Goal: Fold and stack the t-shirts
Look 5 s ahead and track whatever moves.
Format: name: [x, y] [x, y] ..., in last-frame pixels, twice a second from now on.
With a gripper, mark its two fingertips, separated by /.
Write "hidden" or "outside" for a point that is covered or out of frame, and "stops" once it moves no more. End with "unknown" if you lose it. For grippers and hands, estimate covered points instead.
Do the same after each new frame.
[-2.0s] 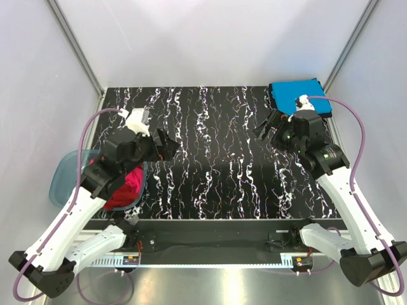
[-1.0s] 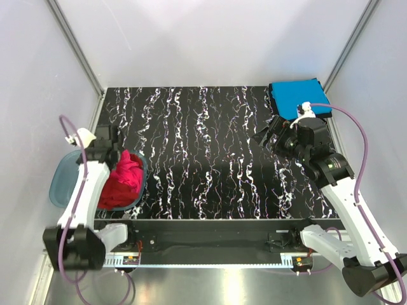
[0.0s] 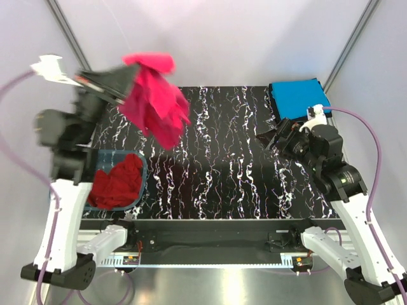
bright pink t-shirt: [155, 100] [199, 154] [199, 154] [198, 154] [214, 124] [234, 81] [234, 148] [239, 149] [244, 135] [234, 115] [221, 133]
robot's left gripper: [140, 62]/[140, 62] [169, 174]/[181, 170] [172, 171]/[186, 170] [201, 156]/[215, 158] [207, 108]/[207, 108] [176, 87]/[176, 87] [177, 156]/[186, 156] [198, 170]/[209, 173] [210, 139]/[210, 139] [185, 80]/[185, 80] [179, 126]/[179, 126]
robot's right gripper: [258, 136]/[275, 142] [251, 154]/[264, 161] [240, 143]/[247, 146] [239, 144]/[246, 146] [266, 119]/[266, 119] [297, 97]/[297, 97] [274, 160]/[274, 160] [272, 166]/[272, 166] [281, 143]/[281, 143] [289, 111]/[289, 111] [262, 157]/[262, 157]

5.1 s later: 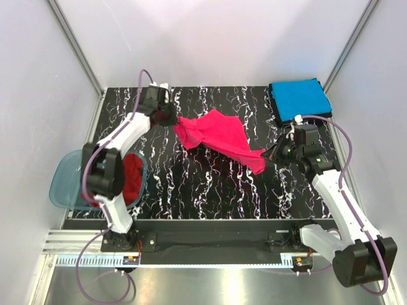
bright pink t-shirt: [219, 137] [215, 131] [219, 148] [223, 165] [224, 165] [225, 164] [225, 154] [225, 151] [225, 151] [225, 151] [229, 148]
robot's left gripper: [178, 122]/[178, 122] [147, 71]/[147, 71] [172, 65]/[172, 65] [198, 113]/[204, 112] [189, 165]/[199, 166] [178, 174]/[188, 174] [172, 140]/[182, 139] [160, 155]/[167, 148] [162, 158]/[169, 152] [159, 157]/[167, 151] [159, 158]/[167, 153]
robot's right gripper: [262, 155]/[262, 155] [283, 136]/[283, 136] [284, 147]/[284, 147] [283, 164]/[286, 166] [281, 166]/[288, 173] [267, 155]/[273, 160] [270, 153]/[275, 158] [269, 154]/[274, 159] [280, 175]/[285, 181] [280, 169]/[280, 169] [294, 153]/[294, 153]

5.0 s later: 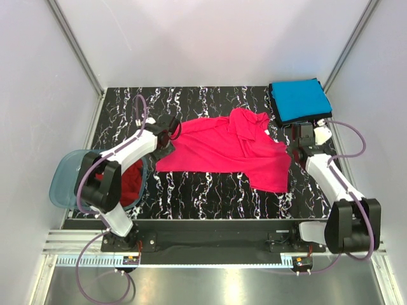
robot's left gripper: [159, 159]/[167, 154] [158, 155]/[166, 150] [159, 152]/[166, 146] [162, 148]/[168, 141] [169, 157]/[172, 148] [170, 176]/[173, 168] [168, 185]/[170, 176] [168, 186]/[170, 178] [169, 180]/[169, 177] [165, 149]/[165, 149] [135, 117]/[135, 117]
robot's right gripper: [294, 153]/[294, 153] [291, 154]/[298, 160] [283, 188]/[287, 195] [286, 189]/[287, 191] [298, 176]/[298, 176] [301, 174]/[301, 174] [298, 173]/[298, 173] [297, 171]/[297, 171] [295, 172]/[295, 172] [294, 155]/[294, 155] [337, 128]/[337, 128]

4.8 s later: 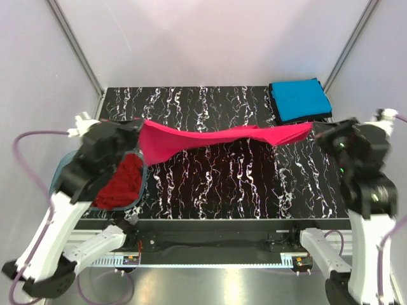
bright pink t-shirt: [216, 138] [237, 173] [230, 140] [240, 76] [229, 126] [223, 158] [223, 157] [222, 155] stops
robot's left gripper: [142, 120]/[142, 120] [146, 120]/[146, 120] [163, 69]/[163, 69] [143, 73]/[143, 73] [157, 161]/[157, 161] [157, 180]/[157, 180] [157, 181]/[157, 181] [153, 181]/[153, 181] [153, 180]/[153, 180] [152, 179]/[152, 179] [150, 180]/[151, 177]
robot's right gripper: [316, 123]/[316, 123] [343, 131]/[343, 131] [299, 59]/[299, 59] [336, 45]/[336, 45] [300, 155]/[300, 155] [303, 174]/[303, 174] [299, 166]/[299, 166] [292, 146]/[292, 146] [288, 141]/[288, 141] [280, 137]/[280, 137] [278, 137]/[278, 137]

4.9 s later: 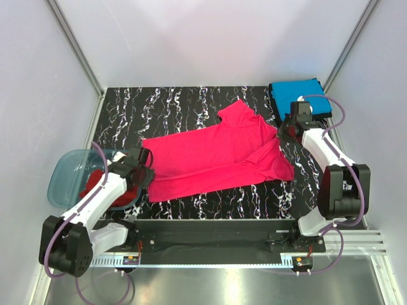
robot's left gripper: [150, 180]/[152, 178] [147, 175]/[151, 170] [159, 176]/[163, 171] [169, 185]/[173, 182] [172, 181]/[176, 178] [166, 188]/[171, 185] [165, 180]/[171, 177] [165, 185]/[170, 183] [162, 192]/[167, 189] [161, 191]/[166, 189] [165, 183]/[174, 180]
robot's right gripper: [279, 137]/[279, 137] [275, 138]/[275, 138] [275, 131]/[280, 134] [298, 163]/[301, 167] [294, 168]/[294, 168] [306, 173]/[306, 173] [309, 168]/[310, 169] [293, 173]/[295, 177] [294, 178]/[295, 180] [304, 177]/[304, 177] [297, 160]/[299, 163]

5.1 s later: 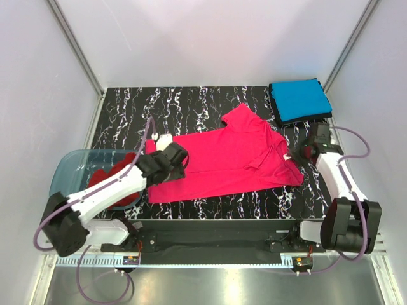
bright pink t-shirt: [227, 159] [227, 159] [227, 159] [227, 159] [227, 159] [227, 159] [227, 159] [227, 158] [229, 153] [231, 147] [230, 149]
robot's left gripper: [168, 175]/[180, 172] [173, 171]/[186, 172] [175, 170]/[189, 171] [177, 170]/[191, 172] [177, 169]/[191, 171] [176, 170]/[190, 172] [177, 170]/[191, 172] [181, 166]/[195, 169] [188, 159]/[201, 164] [170, 132]/[182, 136] [153, 120]/[163, 121]
robot's right gripper: [288, 156]/[290, 159] [258, 163]/[262, 169] [257, 164]/[259, 168] [249, 154]/[252, 158] [241, 115]/[251, 118] [241, 104]/[251, 106] [239, 104]/[247, 106] [242, 107]/[244, 107] [253, 101]/[253, 101] [256, 83]/[256, 83] [255, 99]/[255, 99]

